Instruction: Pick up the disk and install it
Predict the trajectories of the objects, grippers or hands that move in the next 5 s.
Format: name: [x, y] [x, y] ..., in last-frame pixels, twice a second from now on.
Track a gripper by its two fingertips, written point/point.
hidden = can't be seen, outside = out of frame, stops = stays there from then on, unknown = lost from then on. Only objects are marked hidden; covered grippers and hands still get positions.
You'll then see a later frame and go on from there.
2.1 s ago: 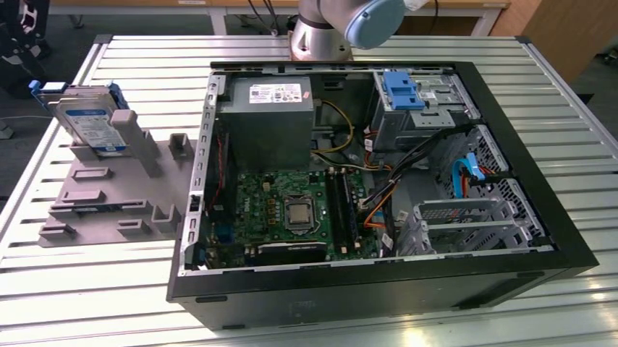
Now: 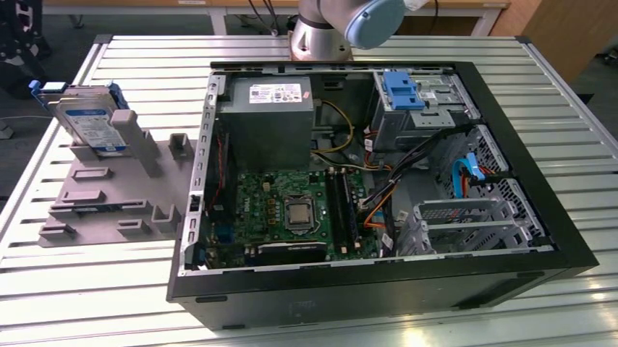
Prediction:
gripper: [40, 78]/[40, 78] [40, 78]/[40, 78] [40, 78]/[40, 78] [43, 78]/[43, 78] [43, 79]/[43, 79] [46, 77]/[45, 78] [48, 76]/[44, 82] [51, 71]/[41, 87] [54, 71]/[40, 93] [57, 74]/[42, 99] [60, 79]/[45, 104]

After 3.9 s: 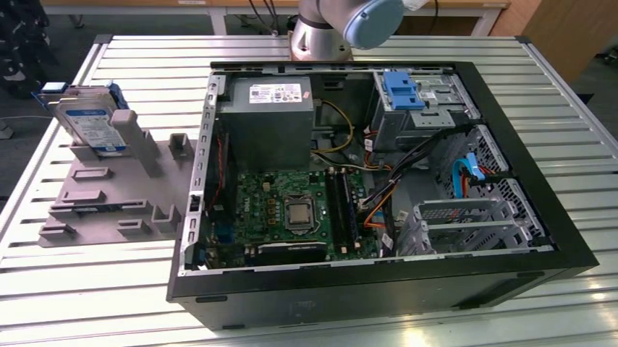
gripper: [53, 71]/[40, 92] [57, 73]/[42, 98] [59, 78]/[45, 103] [62, 83]/[48, 108] [64, 86]/[50, 111] [65, 86]/[51, 111] [66, 86]/[52, 111] [68, 89]/[54, 113] [69, 93]/[58, 114] stops

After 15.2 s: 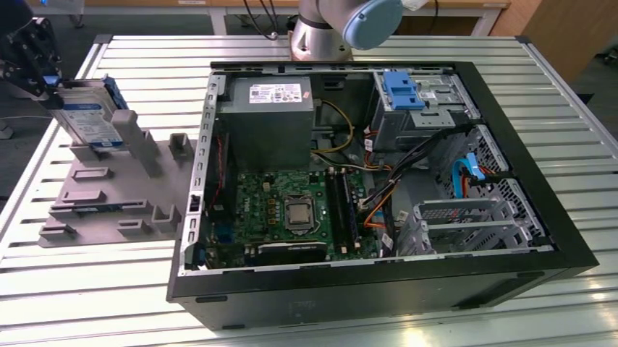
hard drive in blue caddy: [88, 114] [88, 114] [87, 113] [85, 110] [83, 108] [82, 105] [80, 103] stops
gripper: [65, 99]/[59, 111] [65, 99]/[59, 111] [65, 98]/[59, 110] [65, 98]/[59, 110] [59, 91]/[53, 103] [56, 87]/[49, 99] [56, 86]/[49, 98] stops

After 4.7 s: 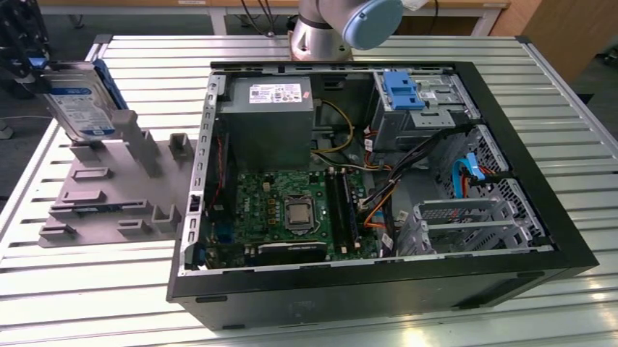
hard drive in blue caddy: [78, 100] [78, 100] [77, 99] [77, 98] [76, 98] [76, 97] [75, 96] [75, 95] [73, 92] [70, 88] [67, 84]
gripper: [53, 83]/[46, 95] [53, 82]/[46, 94] [52, 81]/[45, 93] [52, 80]/[44, 92] [51, 79]/[44, 91] [50, 78]/[43, 90] [49, 77]/[42, 89] [49, 76]/[41, 88] [48, 75]/[40, 87] [47, 73]/[39, 86] [45, 71]/[37, 83]

